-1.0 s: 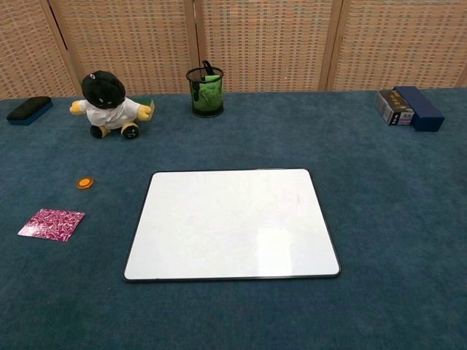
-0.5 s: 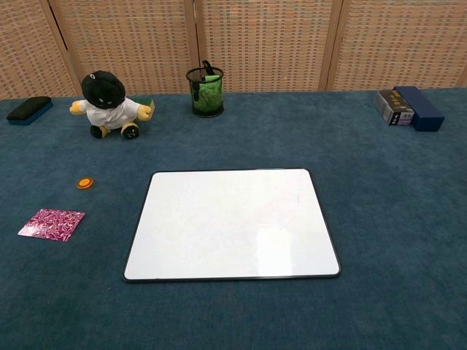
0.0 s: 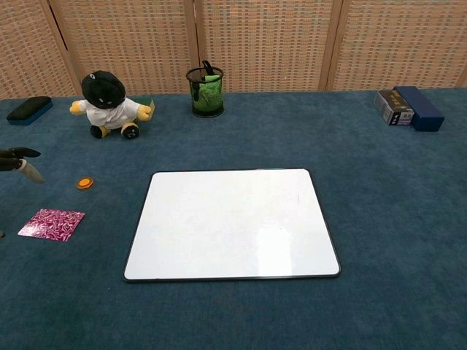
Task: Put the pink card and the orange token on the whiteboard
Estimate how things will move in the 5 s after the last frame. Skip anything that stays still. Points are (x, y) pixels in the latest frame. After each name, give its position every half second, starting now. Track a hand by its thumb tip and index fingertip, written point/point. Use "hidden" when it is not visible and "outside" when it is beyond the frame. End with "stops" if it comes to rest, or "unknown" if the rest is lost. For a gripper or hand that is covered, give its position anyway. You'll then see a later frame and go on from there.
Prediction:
pink patterned card: (52, 225) (52, 225) (52, 225) (51, 225) (49, 226) (47, 221) (58, 205) (106, 179) (179, 200) (192, 211) (192, 213)
left robot hand: (3, 234)/(42, 182) (26, 235)/(58, 194) (31, 240)/(61, 200) (33, 243)/(61, 204) (33, 241)/(56, 211) (32, 235)/(55, 206) (43, 219)/(65, 191) (91, 192)/(112, 165) (164, 212)/(182, 186) (169, 215)/(202, 158) (116, 183)/(145, 140)

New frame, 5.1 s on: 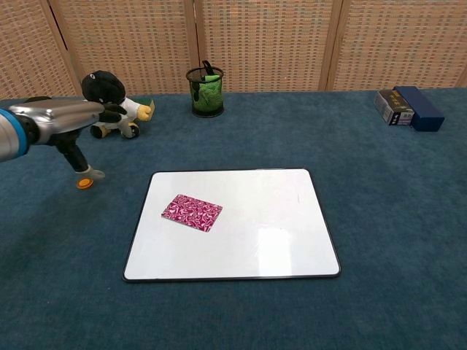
round orange token: (85, 183) (85, 183) (85, 183) (85, 183) (85, 183) (84, 183) (91, 178) (129, 182) (171, 199) (182, 206) (186, 210)
left robot hand: (104, 175)/(130, 137) (55, 179)/(71, 156) (64, 187)/(79, 166) (75, 191)/(90, 172) (80, 193)/(91, 176) (82, 191)/(89, 178) (89, 186)/(97, 173) (127, 190)/(135, 176) (169, 208)/(178, 193) (180, 216)/(188, 201) (169, 199)/(198, 138)

